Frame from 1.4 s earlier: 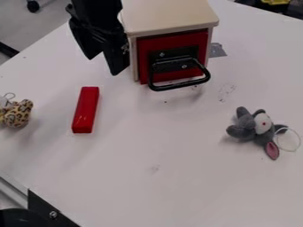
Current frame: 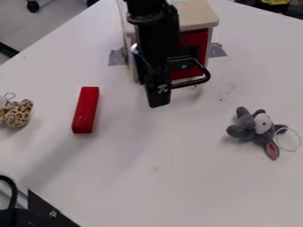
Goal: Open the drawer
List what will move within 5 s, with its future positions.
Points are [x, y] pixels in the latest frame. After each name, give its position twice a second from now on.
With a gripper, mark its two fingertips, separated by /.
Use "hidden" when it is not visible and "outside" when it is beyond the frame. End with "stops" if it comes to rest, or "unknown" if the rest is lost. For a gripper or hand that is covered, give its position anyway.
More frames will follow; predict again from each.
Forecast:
red wooden drawer with black handle: [172, 55] [172, 55] [172, 55] [172, 55] [172, 55] [172, 55] [172, 55] [173, 61] [176, 67] [178, 72] [181, 76]
black robot gripper: [148, 82]/[160, 106] [161, 80]/[171, 104] [173, 73]/[181, 96] [178, 72]/[186, 95] [180, 77]/[188, 100] [184, 88]/[187, 97] [184, 90]/[186, 96] [185, 98]/[187, 104] [190, 110]/[192, 116] [195, 117]/[197, 124] [201, 123]/[203, 129]

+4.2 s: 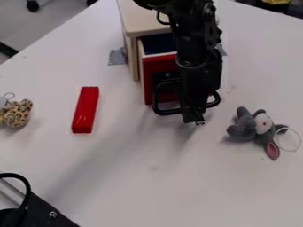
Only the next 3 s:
red wooden drawer with black handle: [177, 70] [179, 74] [181, 77] [180, 78] [180, 81] [181, 85] [182, 88]
black robot gripper: [192, 114]/[194, 121] [198, 120]/[200, 126] [201, 124]/[203, 130] [200, 126]/[201, 133] [199, 128]/[201, 139] [201, 128]/[206, 147] [204, 128]/[211, 156]

